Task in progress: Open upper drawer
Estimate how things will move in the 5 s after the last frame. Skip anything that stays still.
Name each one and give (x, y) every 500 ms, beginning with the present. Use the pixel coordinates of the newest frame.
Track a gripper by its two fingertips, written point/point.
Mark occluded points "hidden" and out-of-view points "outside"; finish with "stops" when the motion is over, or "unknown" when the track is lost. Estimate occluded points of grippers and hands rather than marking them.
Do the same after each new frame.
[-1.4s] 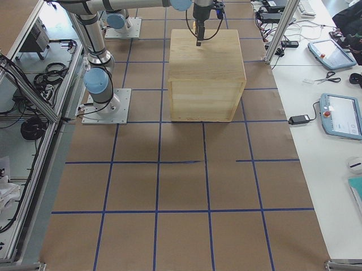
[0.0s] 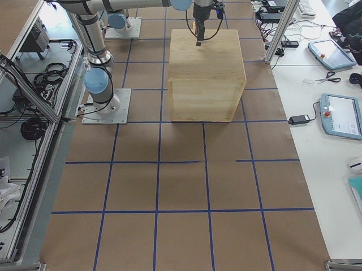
right gripper: outside outside outside outside outside (208, 25)/(207, 22) (207, 30)/(207, 27) (207, 35)/(206, 31) stops

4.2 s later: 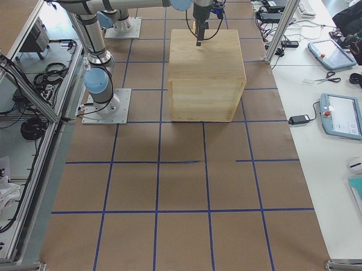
wooden upper drawer: hidden hidden hidden (205, 43) (204, 41) (204, 38) (204, 35) (205, 32) stops
right gripper: (206, 38)/(206, 35) (208, 37)/(207, 33) (209, 35)/(208, 32) (210, 33)/(210, 30) (211, 30)/(210, 27) (212, 27)/(211, 24) (212, 24)/(212, 21) (212, 21)/(212, 18) (212, 18)/(211, 15) (211, 15)/(210, 12) outside

